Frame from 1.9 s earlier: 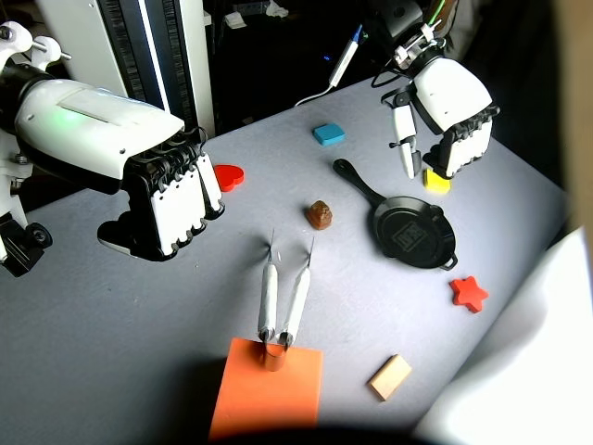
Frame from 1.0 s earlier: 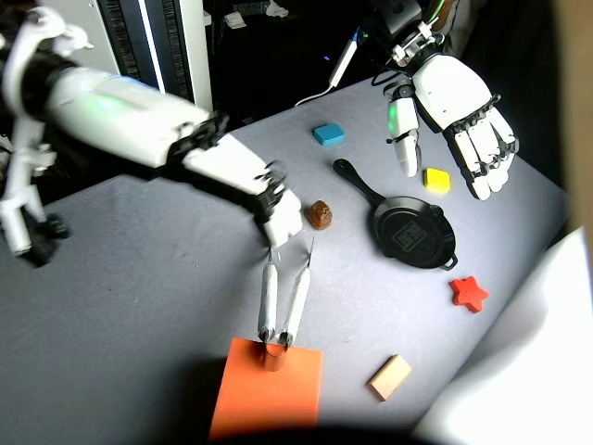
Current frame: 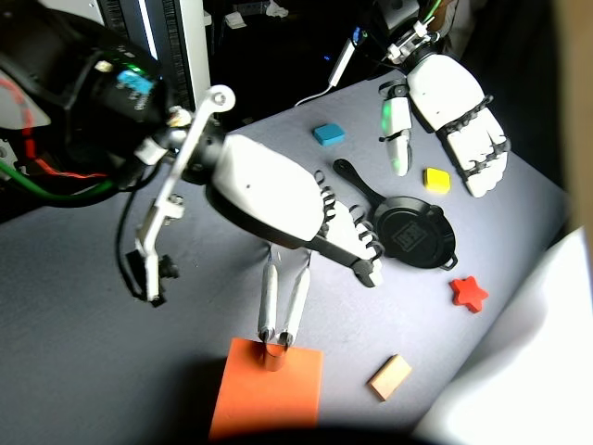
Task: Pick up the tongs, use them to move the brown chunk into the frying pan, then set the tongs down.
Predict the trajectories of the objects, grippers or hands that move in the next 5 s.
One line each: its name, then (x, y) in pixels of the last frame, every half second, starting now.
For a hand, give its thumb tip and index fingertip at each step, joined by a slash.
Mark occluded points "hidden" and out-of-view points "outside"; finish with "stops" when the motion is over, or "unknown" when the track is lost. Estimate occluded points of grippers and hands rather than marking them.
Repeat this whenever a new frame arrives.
metal tongs: (283, 295) (283, 295) (283, 295) (283, 295) (283, 295) (281, 294) (279, 293) (277, 290) (275, 290) (280, 266) (277, 234)
orange box: (268, 389) (268, 389) (268, 389) (268, 389) (268, 389) (266, 390) (264, 391) (258, 393) (249, 397) (243, 398) (242, 398)
left robot hand: (264, 232)/(373, 255) (249, 260)/(363, 284) (246, 280)/(355, 307) (240, 297)/(339, 318) (242, 308)/(340, 322) (246, 313)/(332, 325) (250, 316)/(322, 329) (255, 316)/(312, 326) (257, 314)/(310, 322) (259, 285)/(315, 292) (260, 240)/(308, 262)

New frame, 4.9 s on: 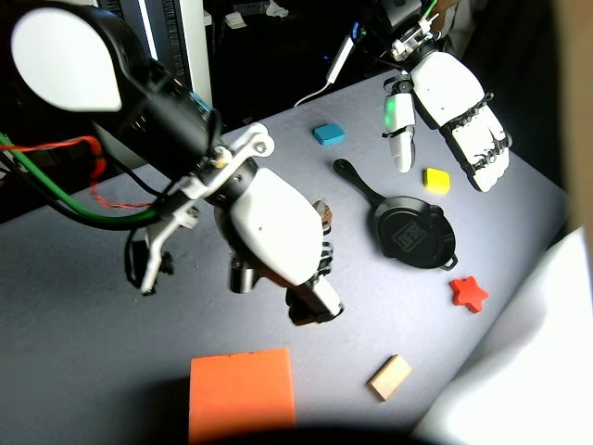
metal tongs: (278, 240) (271, 210) (274, 208) (277, 207) (279, 206) (274, 209) (271, 216) (273, 220) (276, 219) stops
left robot hand: (261, 248)/(310, 266) (255, 208)/(298, 244) (258, 205)/(296, 244) (261, 202)/(294, 245) (263, 201)/(292, 246) (260, 204)/(285, 248) (258, 211)/(282, 254) (261, 215)/(284, 259) (264, 214)/(287, 253) (265, 215)/(286, 243) (268, 213)/(287, 240)

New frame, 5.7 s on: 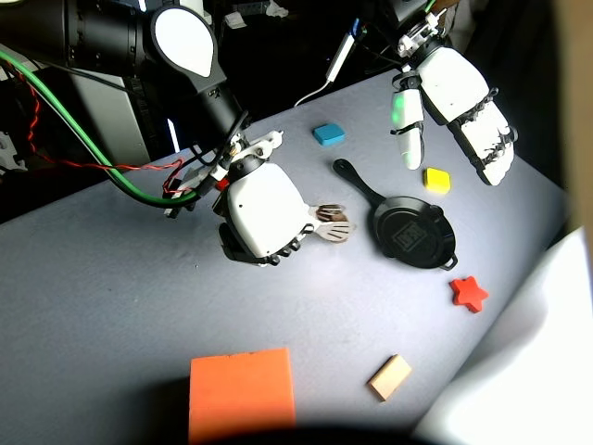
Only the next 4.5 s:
metal tongs: (287, 219) (313, 218) (339, 218) (365, 217) (350, 223) (335, 228) (316, 241) (292, 263) (270, 267) (267, 289)
brown chunk: (334, 222) (356, 220) (379, 218) (402, 217) (400, 223) (398, 229) (396, 233) stops
left robot hand: (273, 210)/(290, 237) (300, 210)/(318, 237) (326, 211)/(346, 237) (352, 211)/(373, 237) (336, 216)/(362, 249) (321, 221)/(350, 262) (303, 231)/(335, 276) (282, 252)/(317, 293) (261, 254)/(298, 295) (246, 256)/(300, 296)
right robot hand: (412, 168)/(493, 184) (425, 166)/(504, 181) (437, 163)/(516, 179) (449, 161)/(527, 177) (437, 163)/(514, 181) (425, 166)/(502, 186) (407, 167)/(482, 190) (380, 169)/(451, 195) (355, 168)/(424, 198) (344, 166)/(412, 197)

